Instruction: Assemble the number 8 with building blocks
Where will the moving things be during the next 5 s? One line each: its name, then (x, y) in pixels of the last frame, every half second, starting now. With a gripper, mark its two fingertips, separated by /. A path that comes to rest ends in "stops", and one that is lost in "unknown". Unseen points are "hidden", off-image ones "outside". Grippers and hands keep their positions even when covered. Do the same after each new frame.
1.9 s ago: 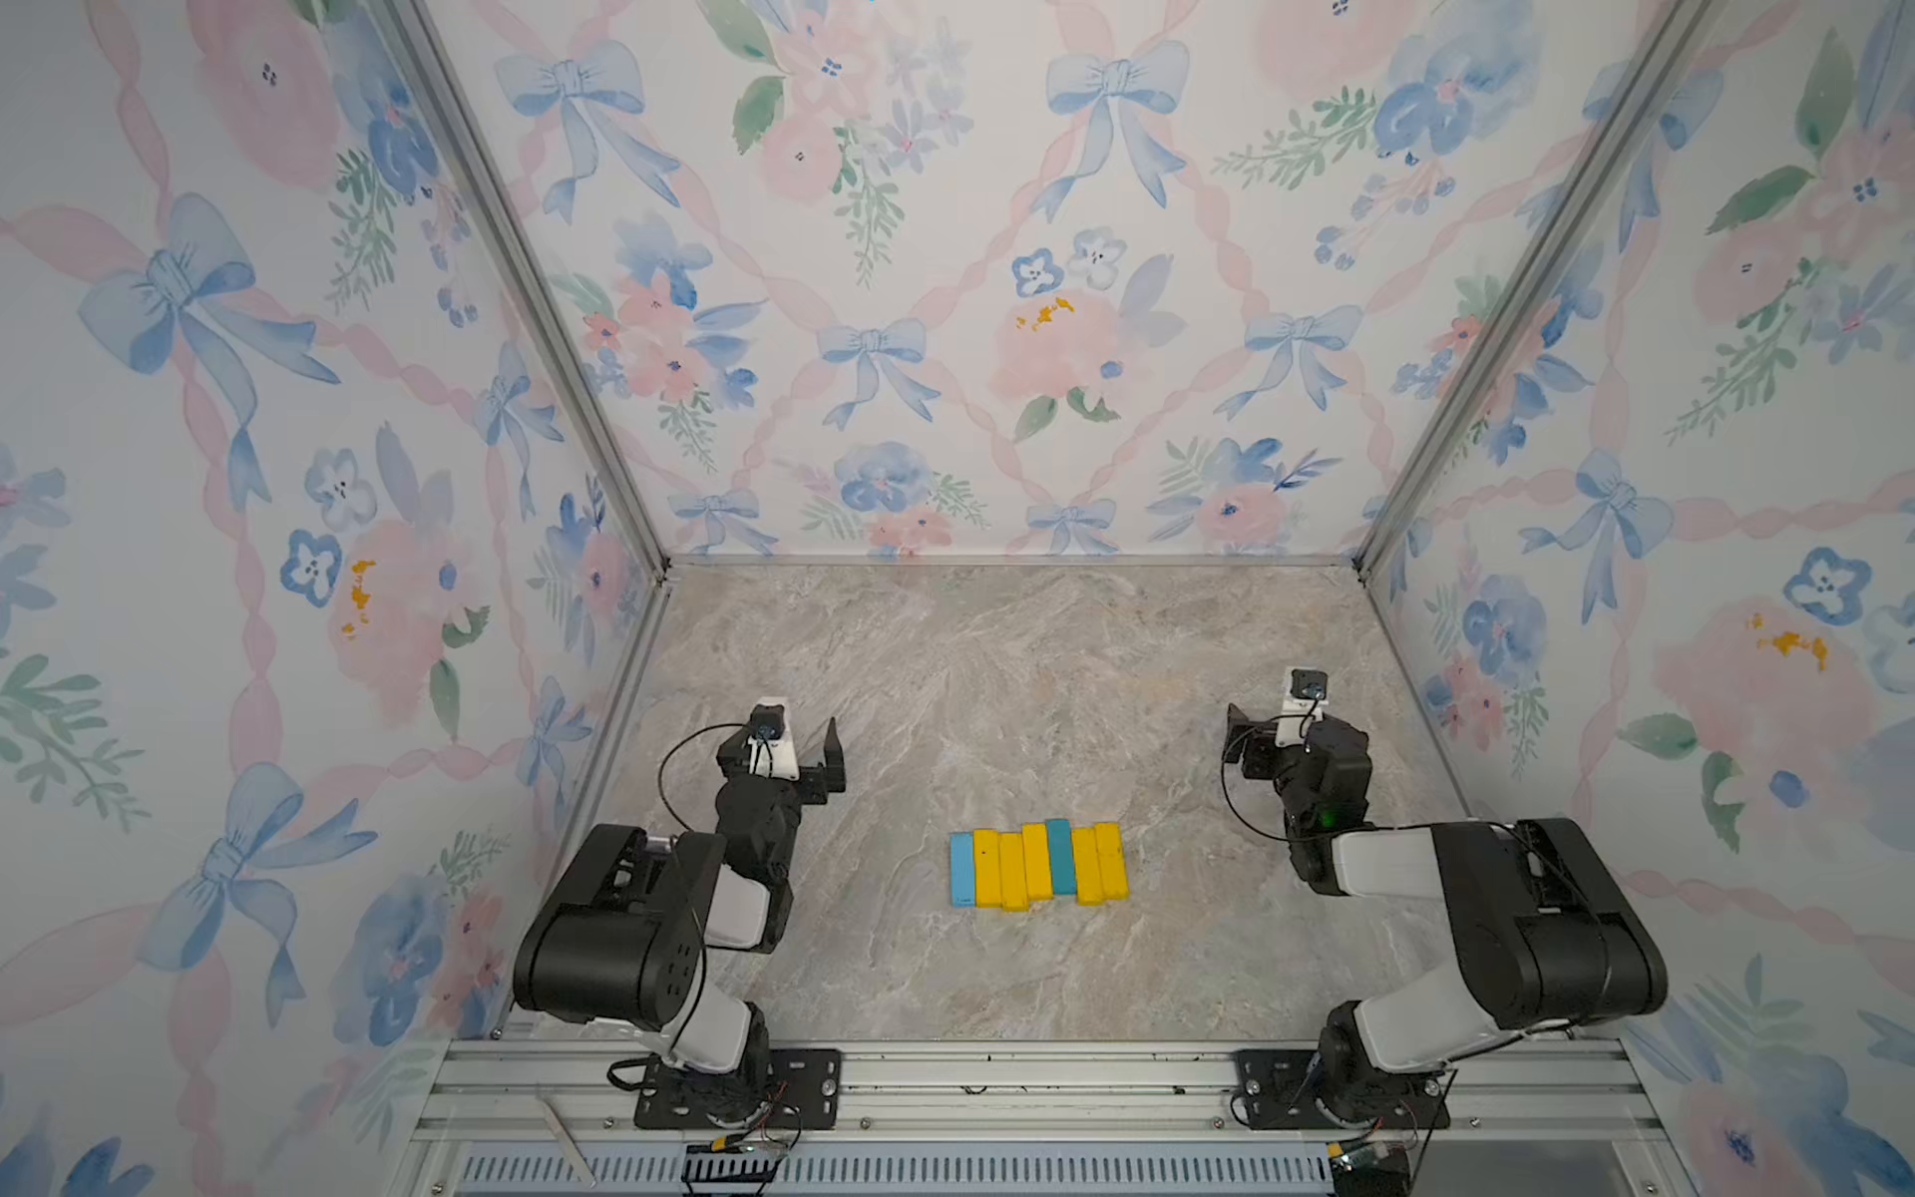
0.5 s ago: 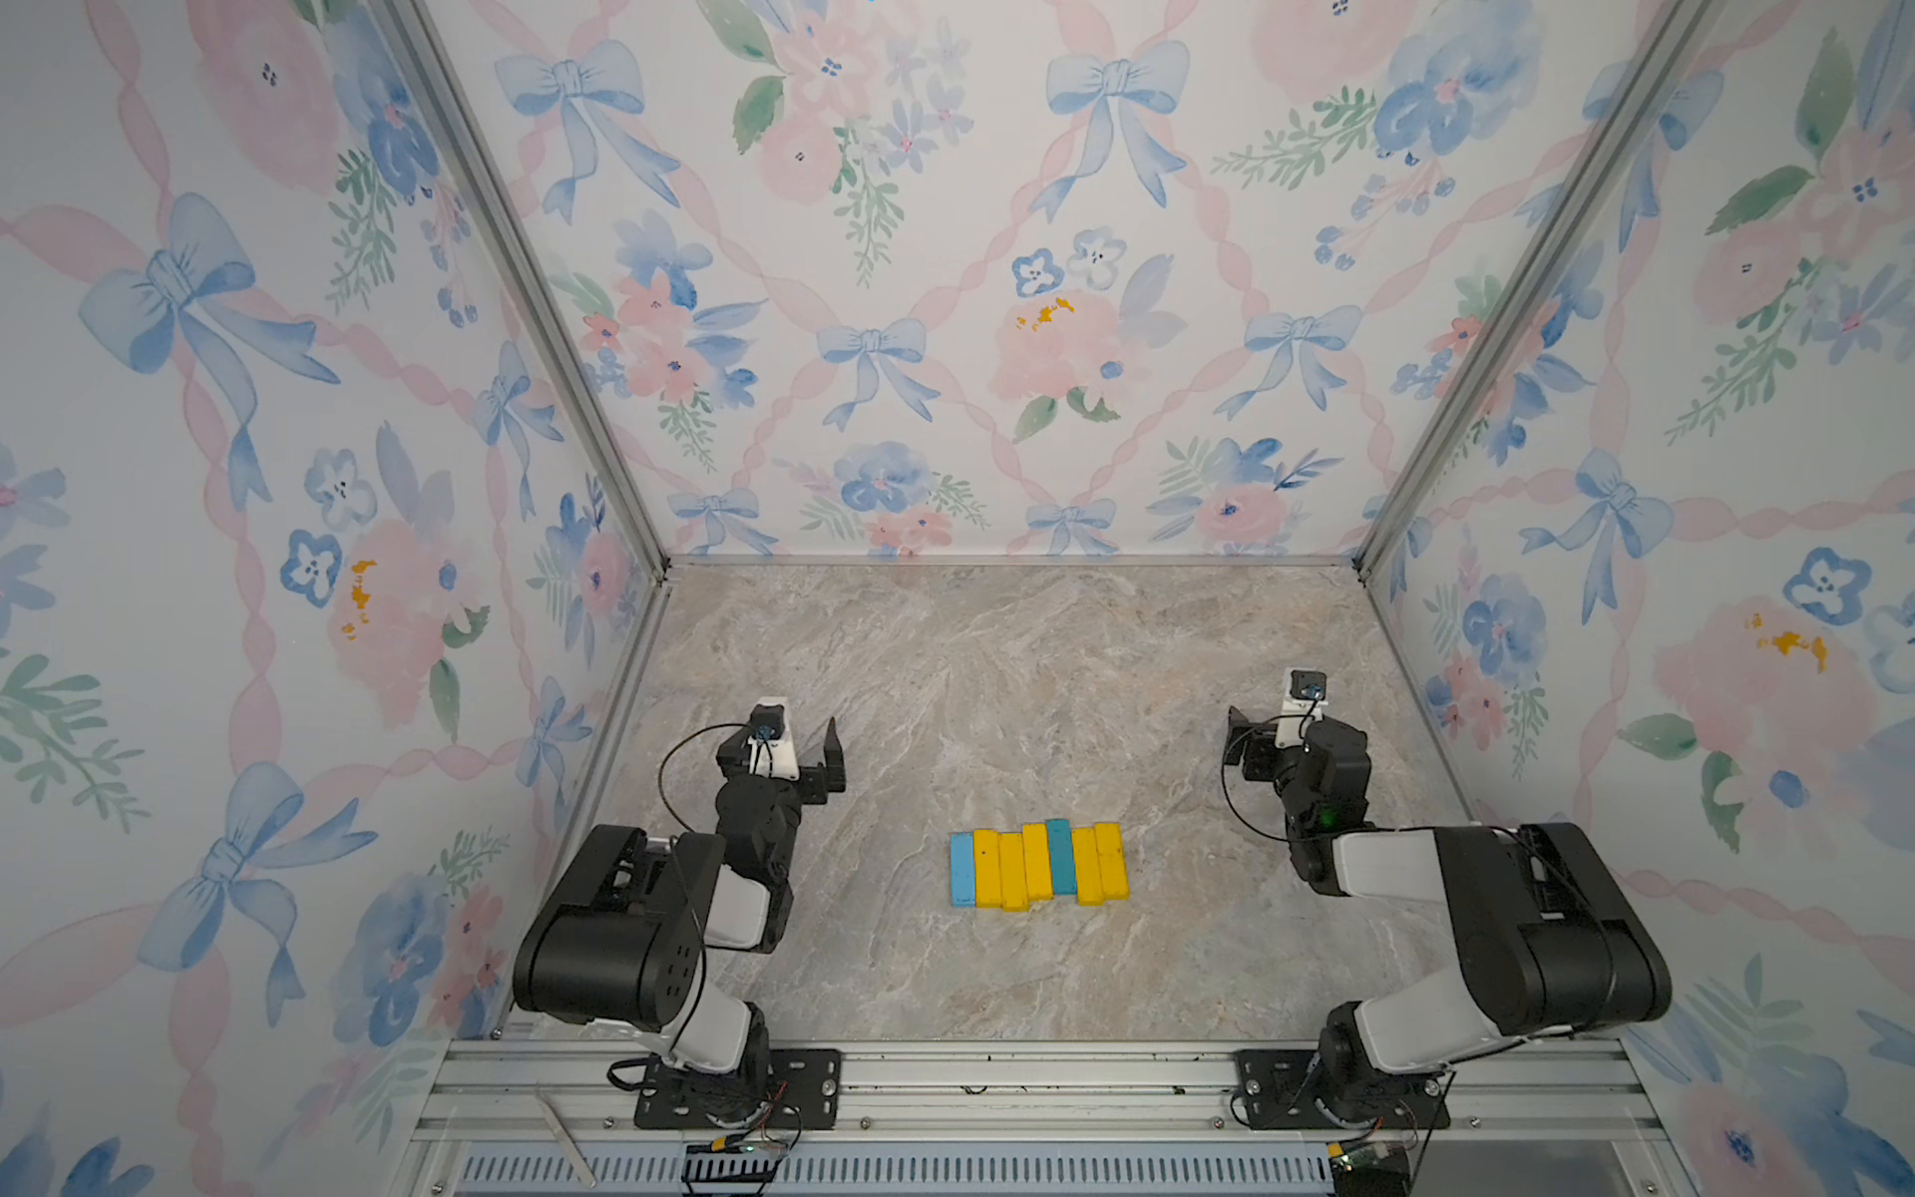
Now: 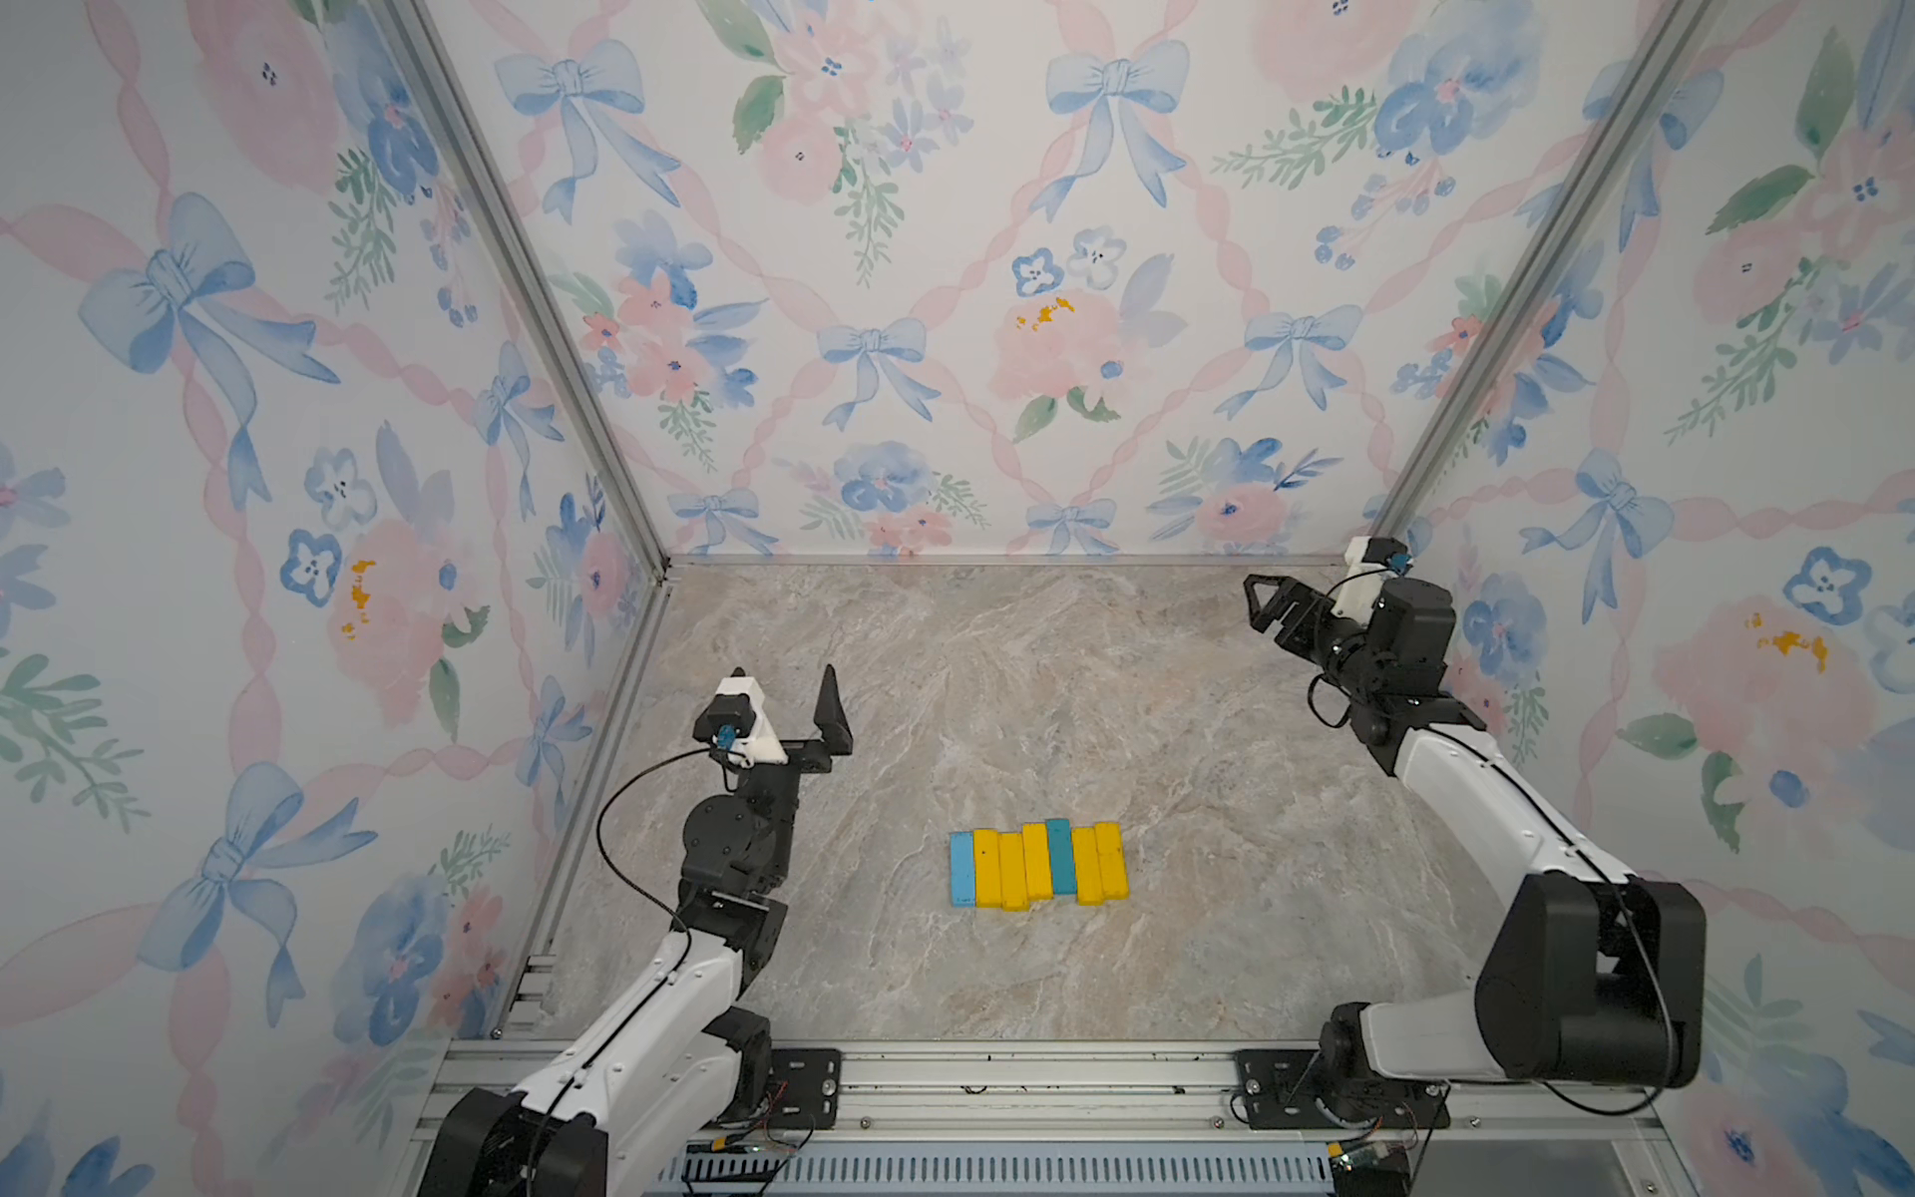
yellow block: (1110, 859) (1110, 859) (1110, 859) (1110, 859) (1110, 859) (1112, 859) (1123, 859) (1132, 859) (1119, 822) (1101, 776) (1067, 726)
robot's left gripper: (750, 666)/(836, 666) (790, 610)/(850, 603) (852, 620)/(883, 612) (824, 643)/(869, 620) (790, 686)/(845, 652) stops
robot's right gripper: (1254, 581)/(1303, 609) (1287, 591)/(1259, 636) (1263, 556)/(1312, 584) (1192, 705)/(1260, 731) (1125, 816)/(1190, 814) (1104, 848)/(1167, 845) (1101, 855)/(1162, 852) (1113, 859)/(1152, 855) (1112, 853)/(1129, 849) (1113, 807)/(1130, 801) (1044, 724)/(1056, 710)

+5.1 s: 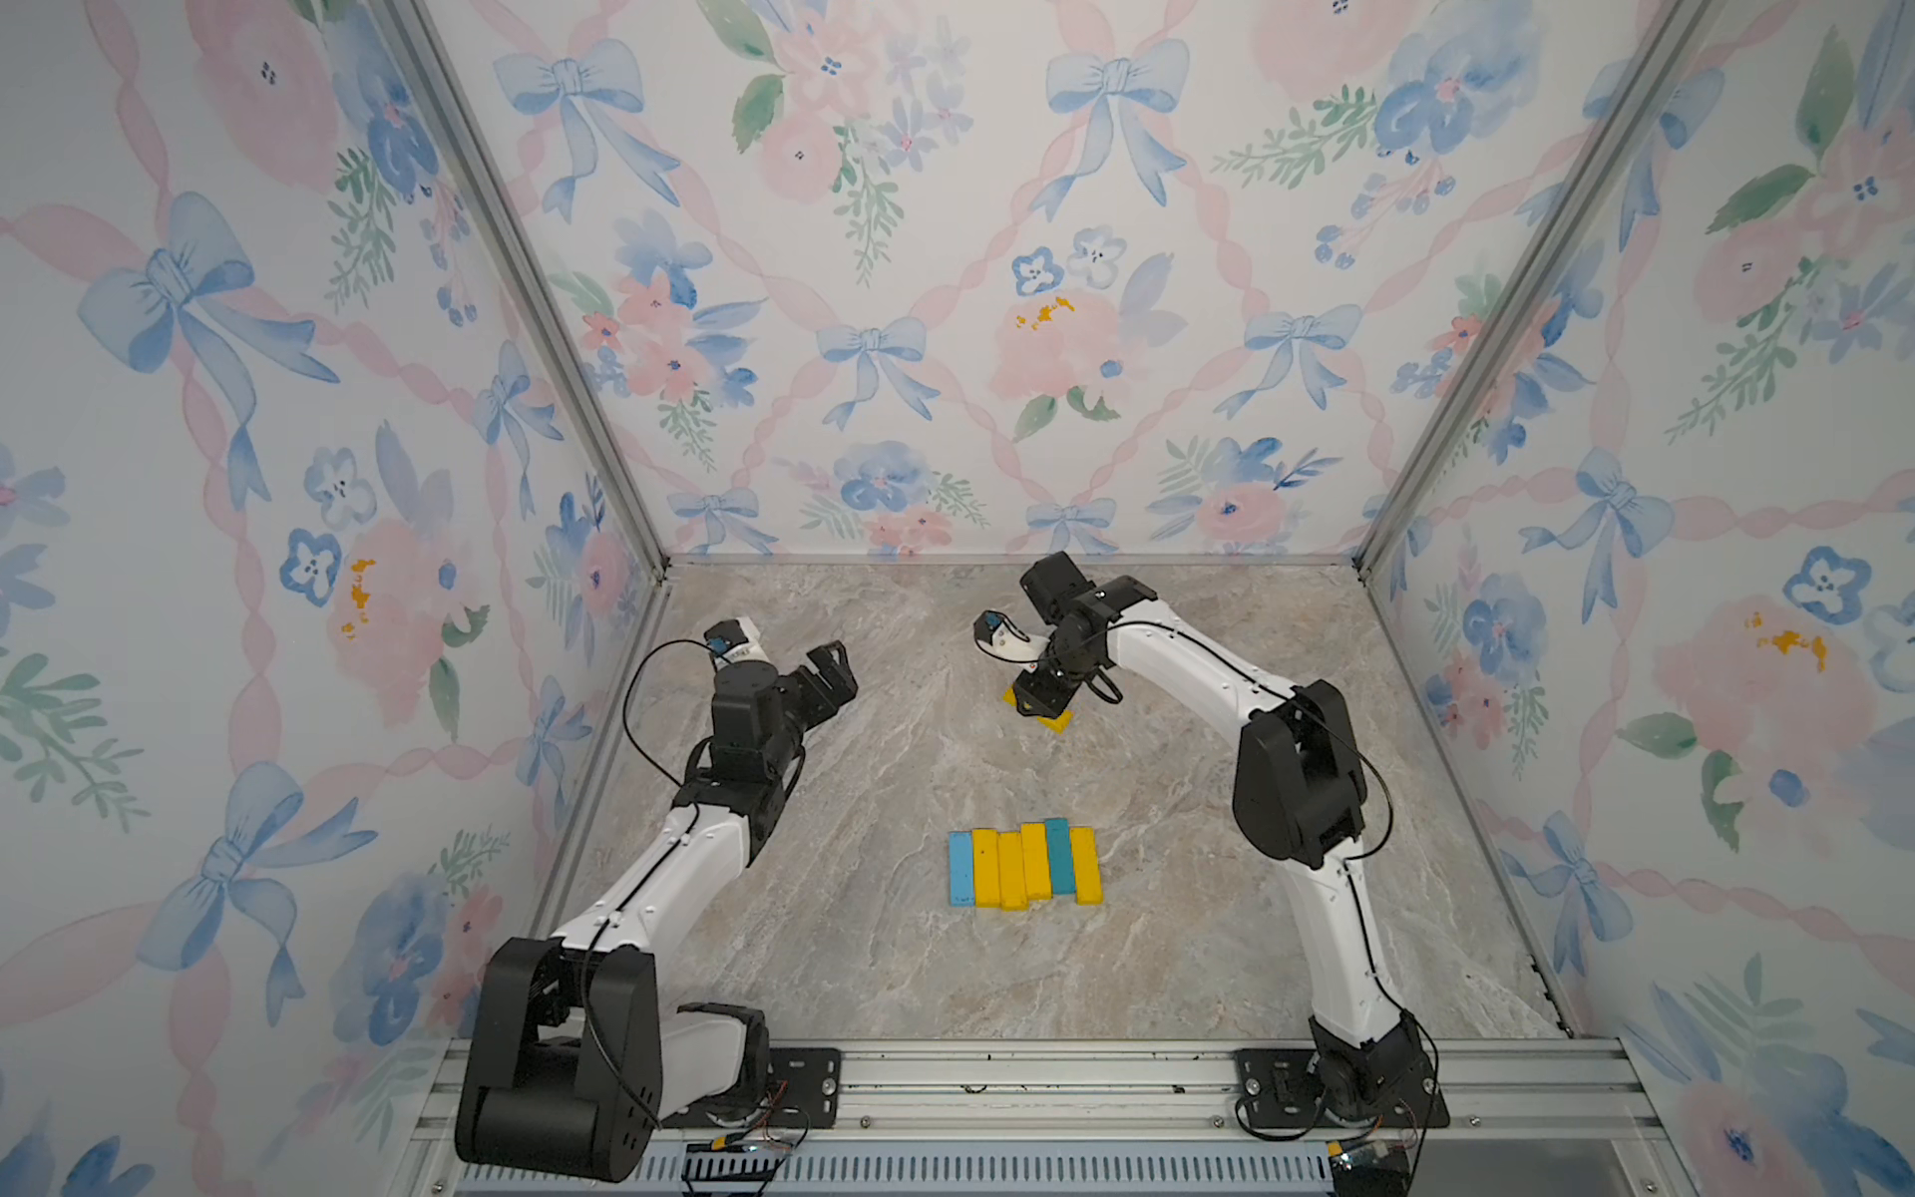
robot's left gripper: (785, 682)/(841, 648) (784, 682)/(841, 648) (787, 687)/(843, 653) (785, 688)/(841, 654) (808, 700)/(869, 669) (874, 816)/(936, 796) (914, 860)/(978, 849) (909, 855)/(971, 846) (905, 858)/(968, 850) (910, 859)/(965, 856) (919, 858)/(948, 856)
robot's right gripper: (1021, 711)/(1032, 695) (1035, 715)/(1038, 698) (1046, 713)/(1046, 696) (1038, 698)/(1037, 672) (1024, 699)/(1026, 666) (1074, 593)/(1121, 558) (1115, 670)/(1165, 649) stops

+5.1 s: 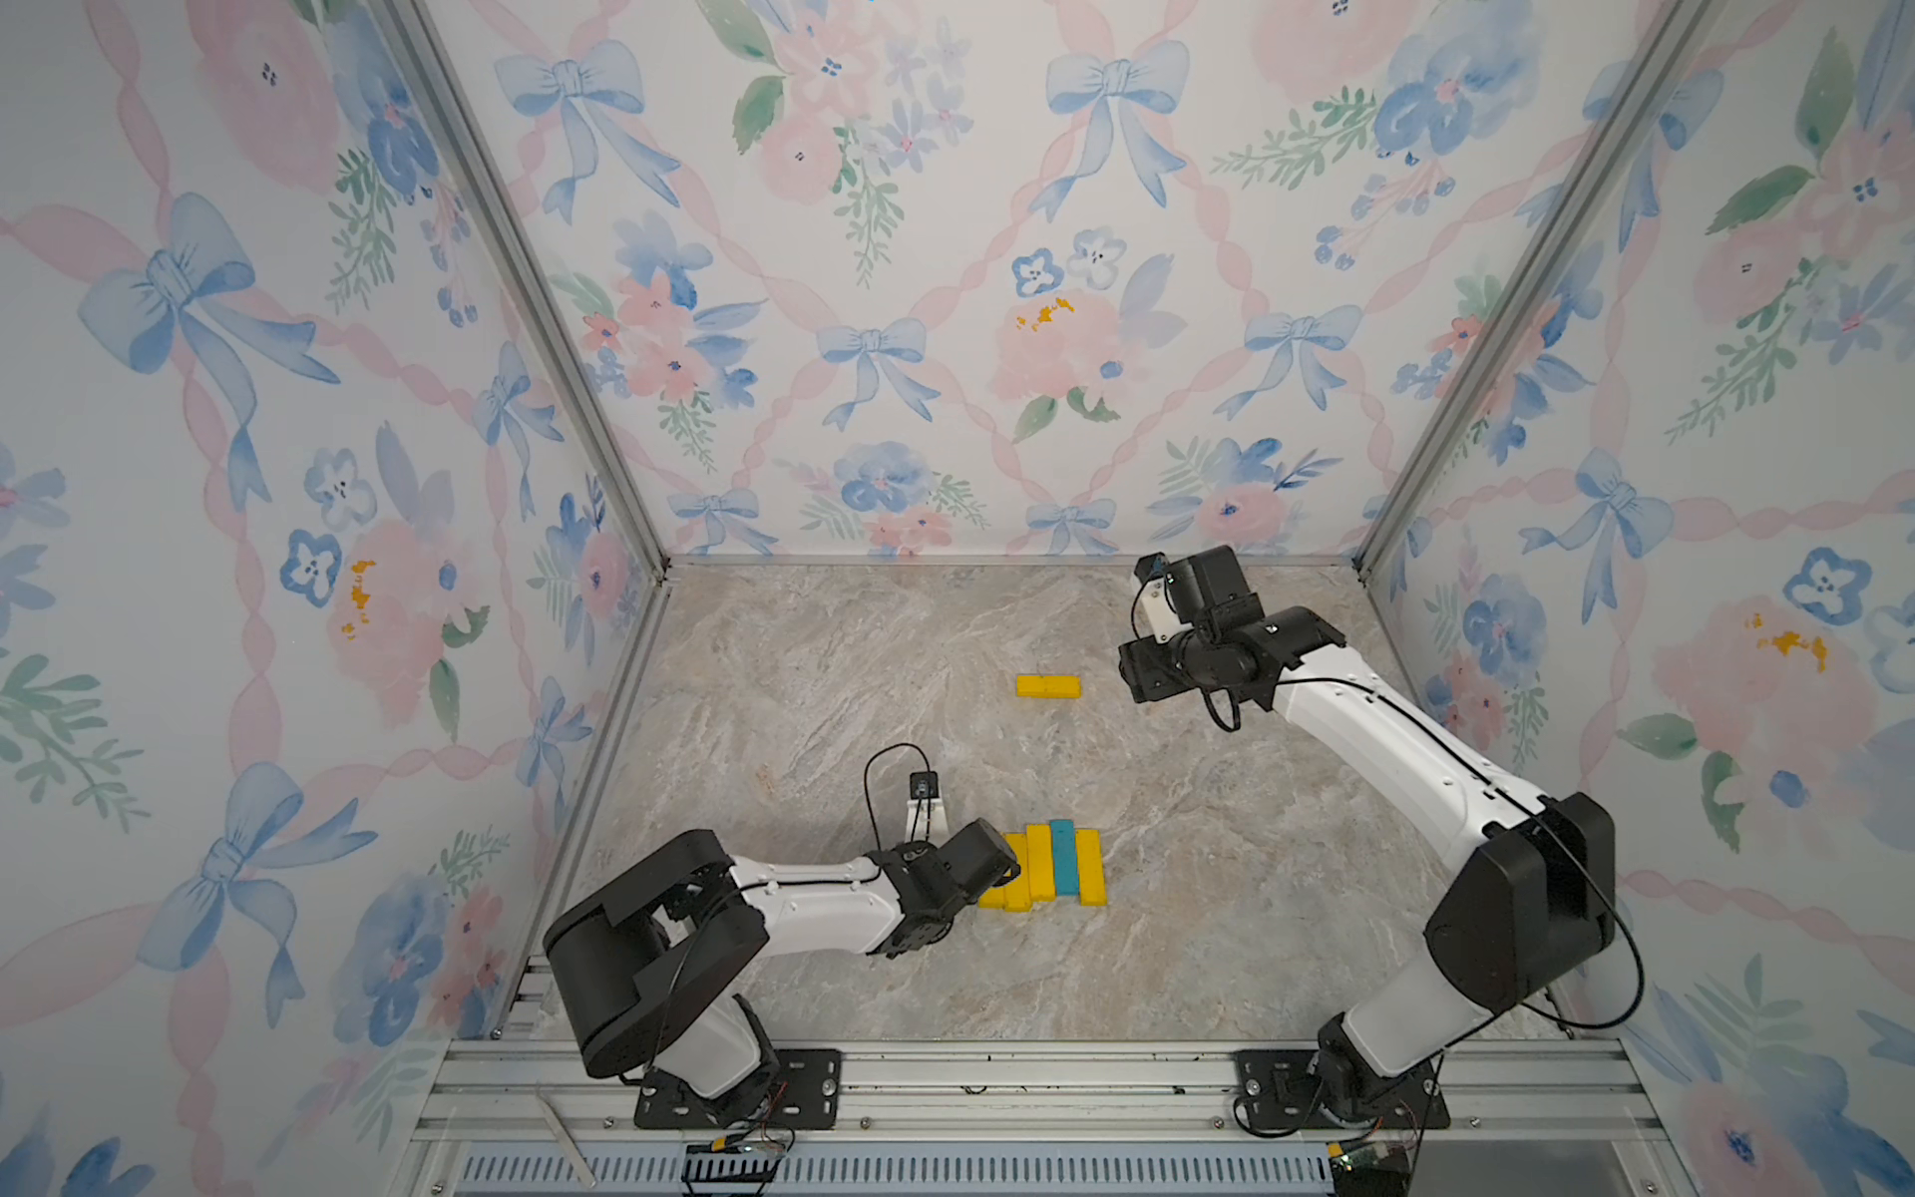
yellow block: (1092, 868) (1092, 868) (1092, 868) (1092, 868) (1093, 868) (1098, 868) (1109, 865) (1132, 849) (1143, 830) (1131, 813) (1090, 791)
robot's left gripper: (922, 857)/(947, 855) (938, 810)/(962, 809) (980, 733)/(1003, 733) (981, 722)/(1004, 722) (981, 719)/(1005, 720) (988, 712)/(1012, 713) (982, 708)/(1025, 709) (969, 698)/(1009, 700) (973, 733)/(1012, 737) (983, 729)/(1011, 732) (993, 709)/(1017, 709)
robot's right gripper: (1125, 669)/(1175, 653) (1130, 715)/(1177, 704) (1104, 823)/(1153, 814) (1075, 875)/(1123, 869) (1070, 865)/(1114, 861) (1083, 863)/(1126, 859) (1097, 870)/(1121, 865) (1121, 851)/(1143, 843) (1133, 831)/(1155, 823) (1124, 822)/(1143, 812) (1081, 807)/(1094, 793)

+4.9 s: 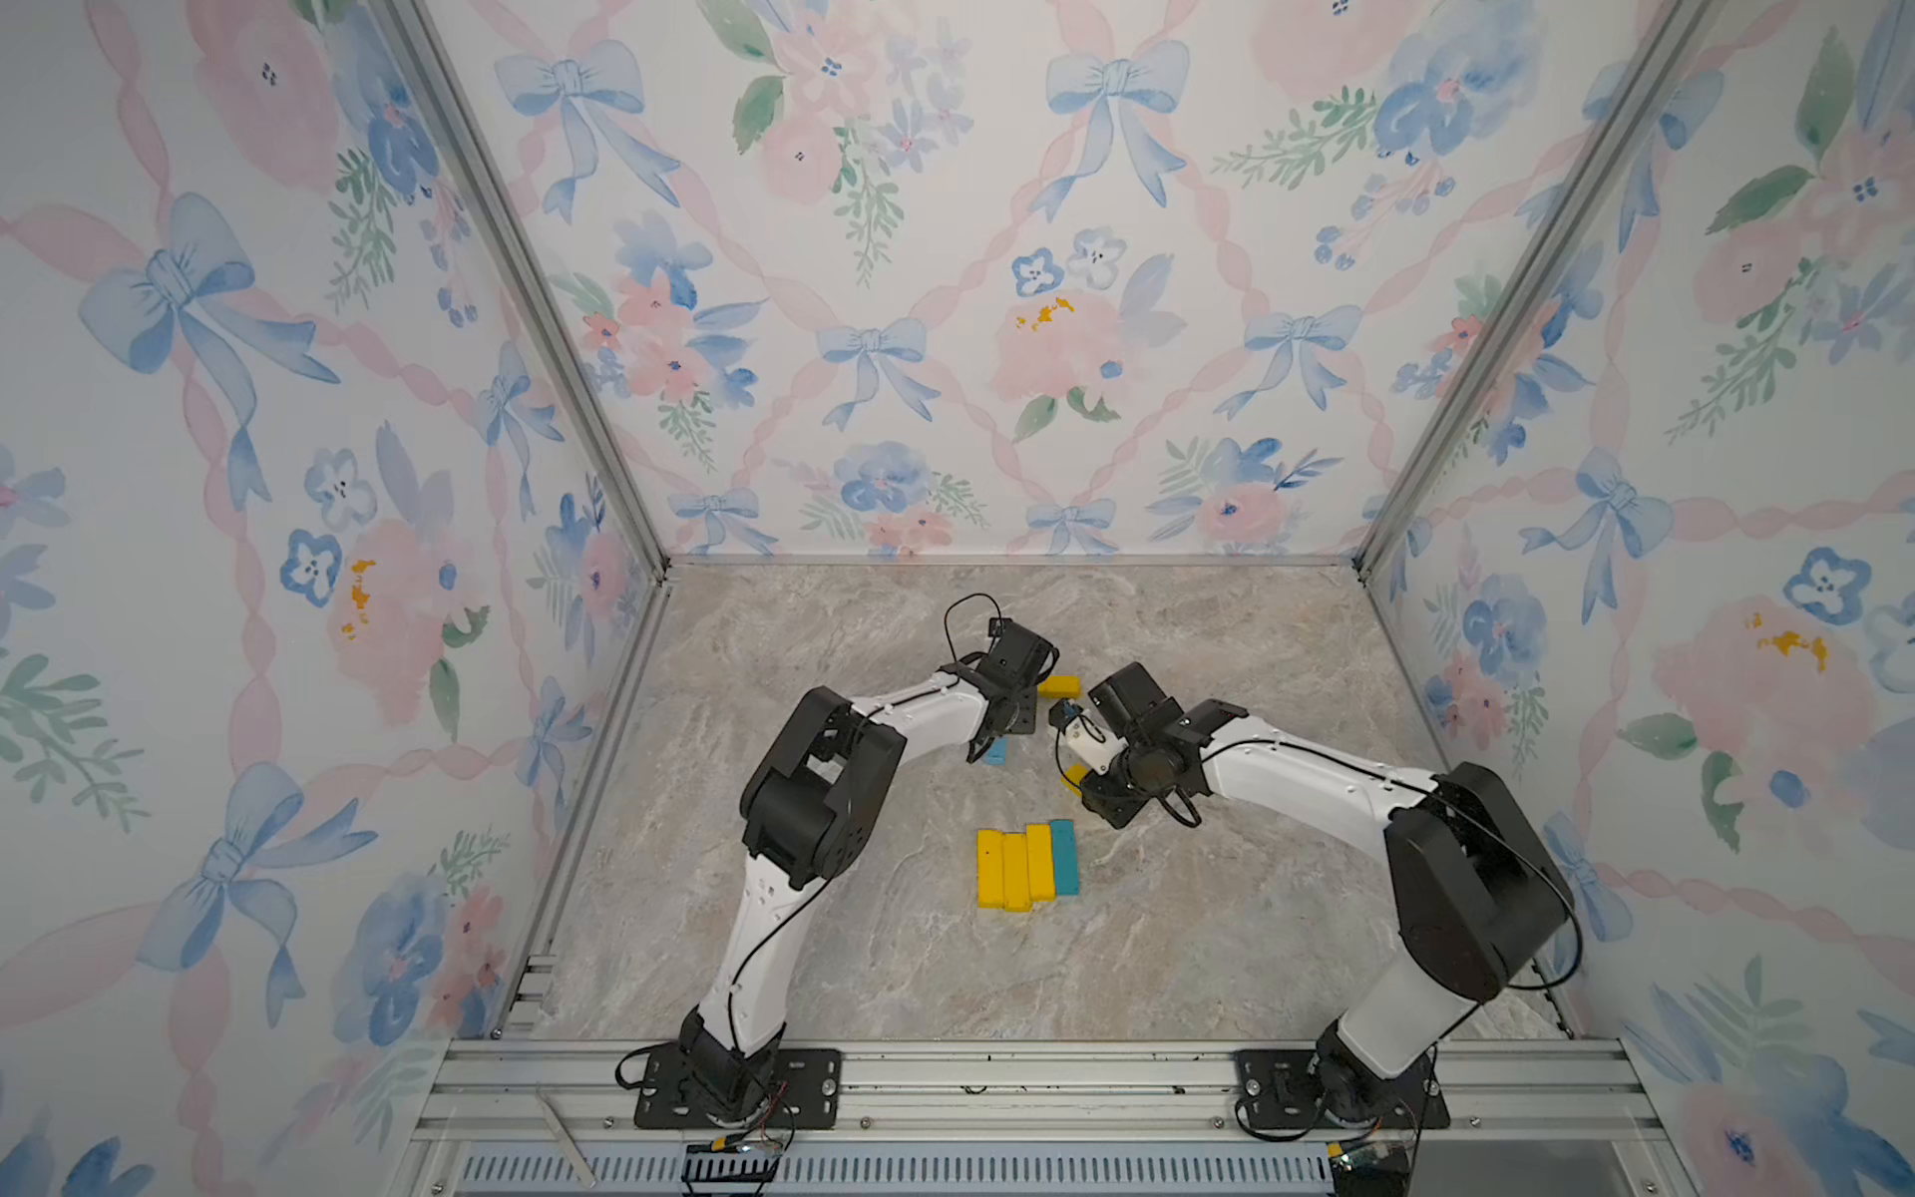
yellow block: (1092, 790) (1086, 793) (1085, 792) (1083, 788) (1078, 778) (1069, 766) (1064, 756) (1058, 738) stops
robot's left gripper: (991, 708)/(1015, 709) (981, 718)/(1008, 720) (985, 716)/(1004, 718) (1001, 696)/(1020, 696) (1002, 692)/(1023, 692) (988, 693)/(1035, 691) (888, 644)/(933, 630) (869, 665)/(914, 650) stops
robot's right gripper: (1086, 804)/(1100, 790) (1081, 812)/(1092, 797) (1084, 808)/(1093, 792) (1077, 800)/(1081, 783) (1073, 783)/(1077, 767) (1073, 774)/(1077, 758) (1069, 758)/(1072, 742) (1061, 737)/(1063, 721) (1059, 744)/(1061, 726) stops

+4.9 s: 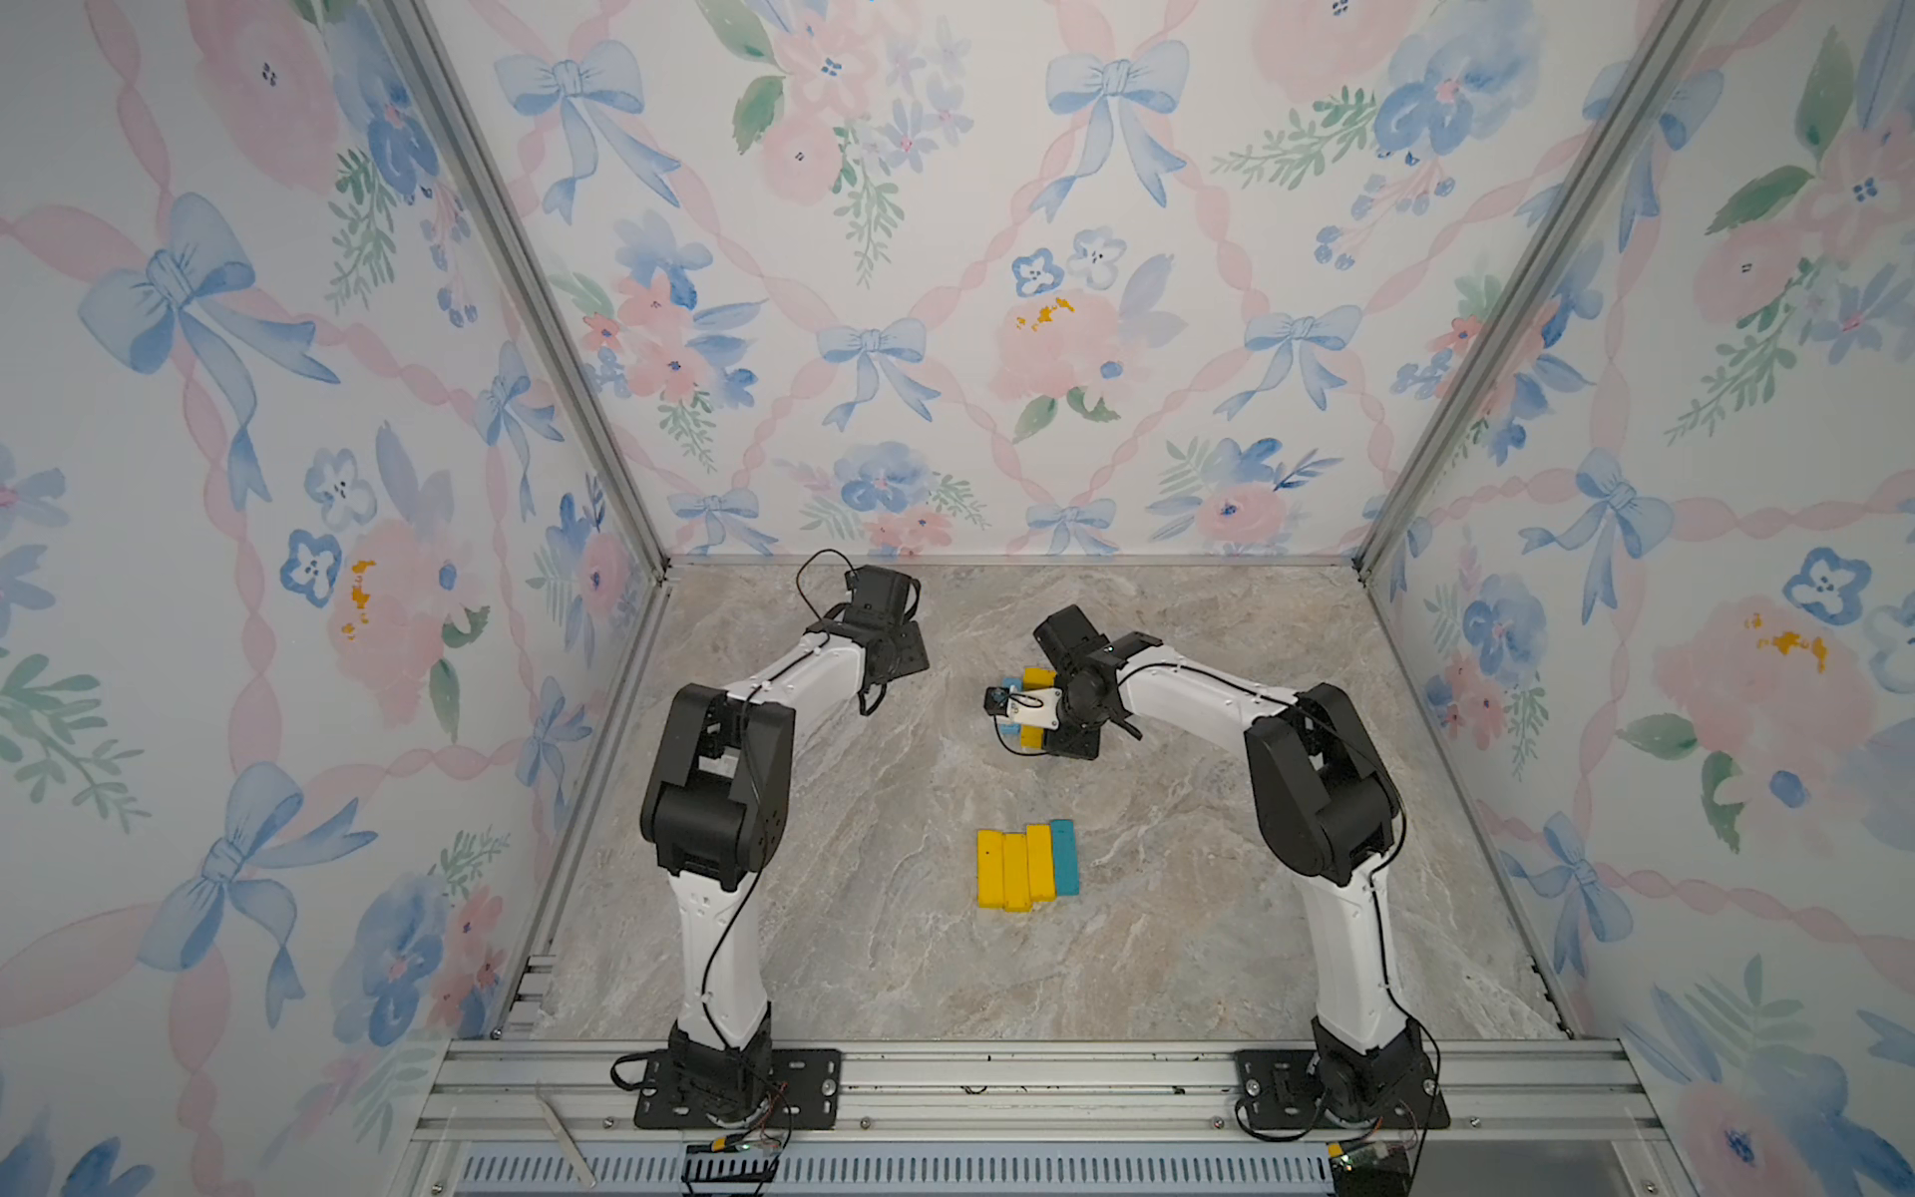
teal block: (1065, 859) (1065, 859) (1065, 859) (1065, 859) hidden (1065, 859) (1065, 859) (1077, 859) (1080, 859) (1095, 859) (1131, 816)
robot's right gripper: (1051, 753)/(1054, 726) (1050, 748)/(1052, 729) (1049, 753)/(1052, 722) (1009, 762)/(1036, 714) (1021, 860)/(1089, 835) (1049, 856)/(1093, 856) (1045, 846)/(1083, 849) (1063, 852)/(1101, 855) (1056, 851)/(1091, 848) (1070, 851)/(1086, 849) (1149, 822)/(1167, 823)

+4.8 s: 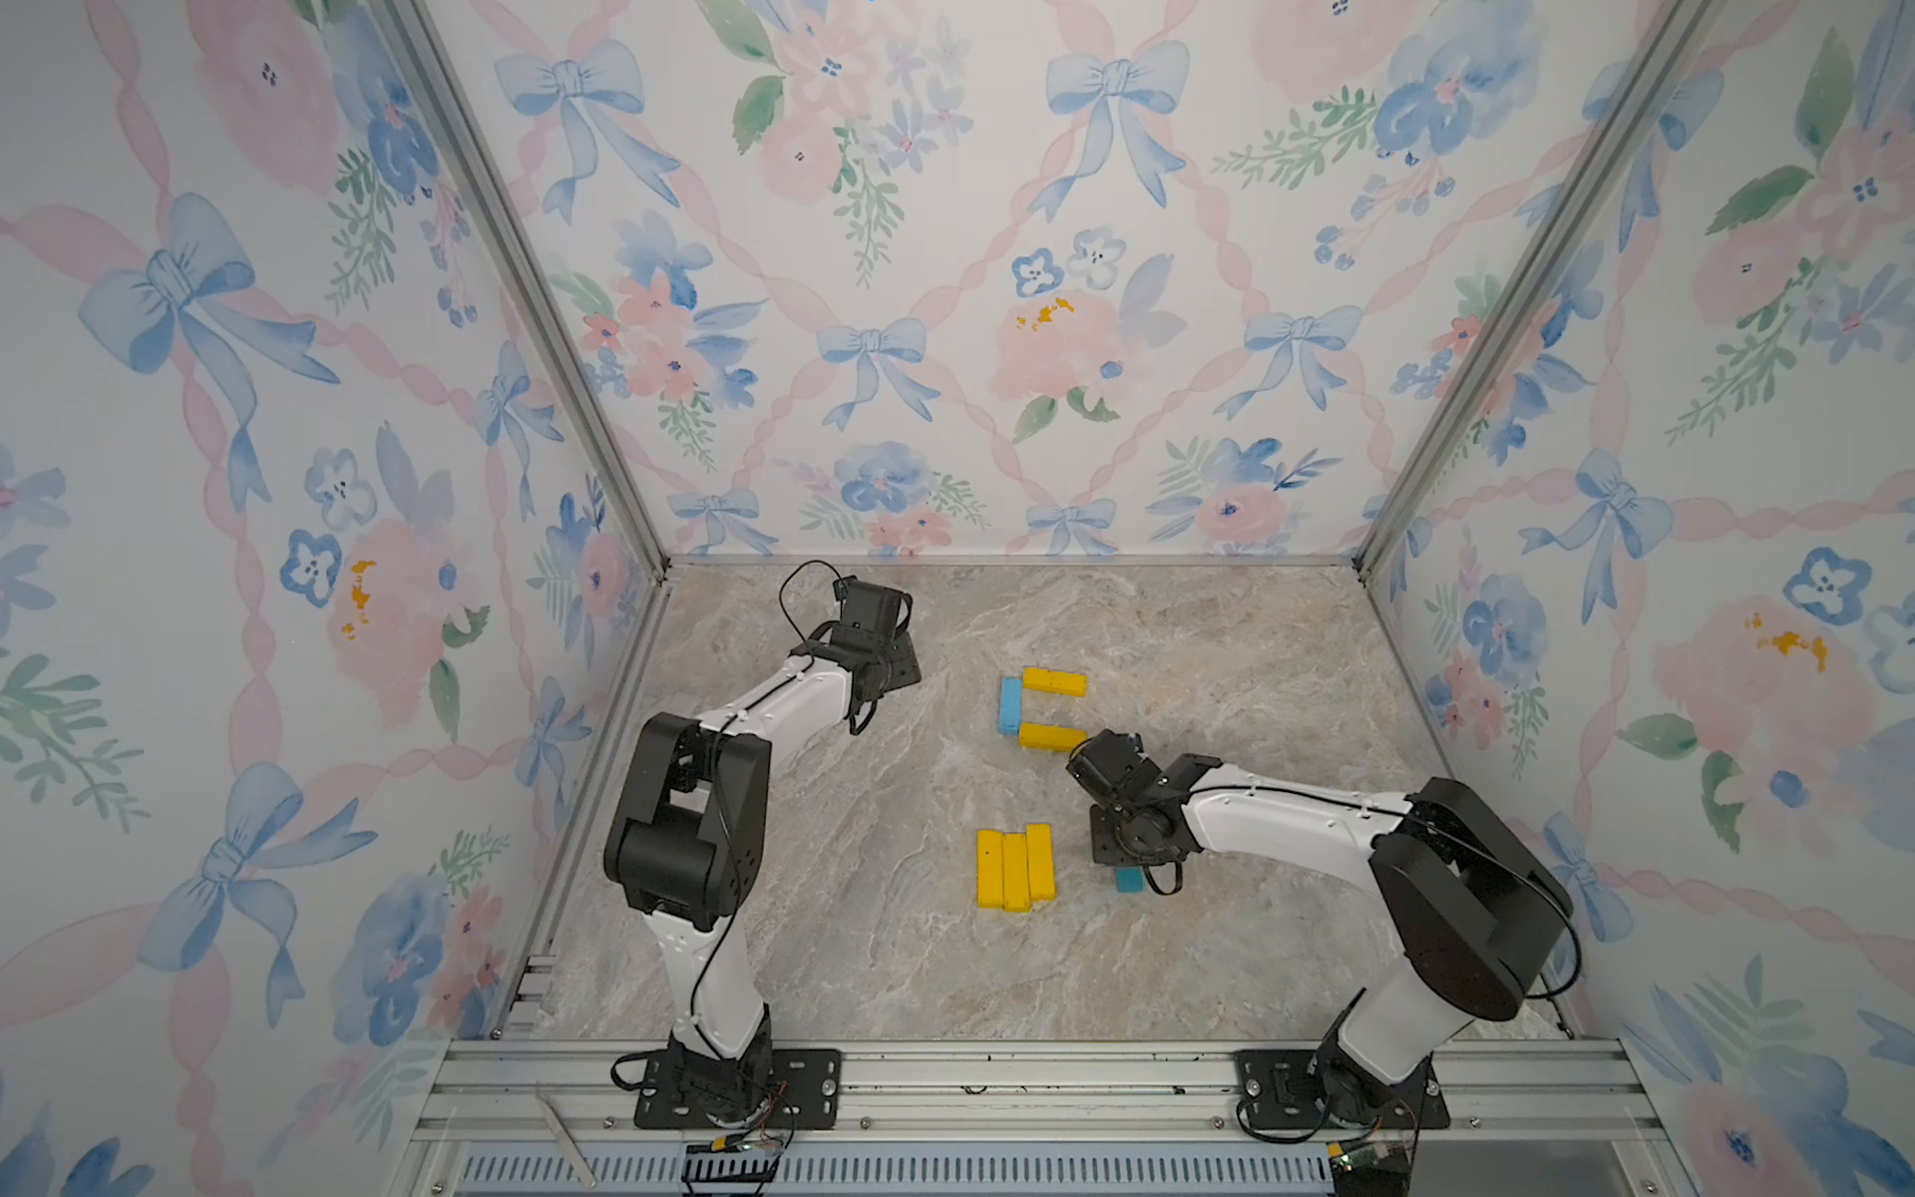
teal block: (1125, 853) (1139, 760) (1124, 727) (1104, 711) stops
robot's left gripper: (859, 673)/(905, 659) (859, 673)/(905, 659) (858, 677)/(904, 663) (857, 677)/(903, 663) (855, 676)/(901, 662) (853, 676)/(899, 662) (850, 677)/(897, 664) (918, 766)/(974, 762) (941, 822)/(996, 820) (948, 850)/(1003, 848) (956, 852)/(996, 852)
robot's right gripper: (1115, 843)/(1132, 843) (1133, 748)/(1149, 750) (1113, 709)/(1129, 710) (1091, 704)/(1107, 705) (1083, 703)/(1100, 705) (1064, 701)/(1100, 704) (1063, 710)/(1111, 713) (1141, 605)/(1178, 644) (1148, 653)/(1185, 698) (1156, 715)/(1213, 735) (1158, 729)/(1215, 745)

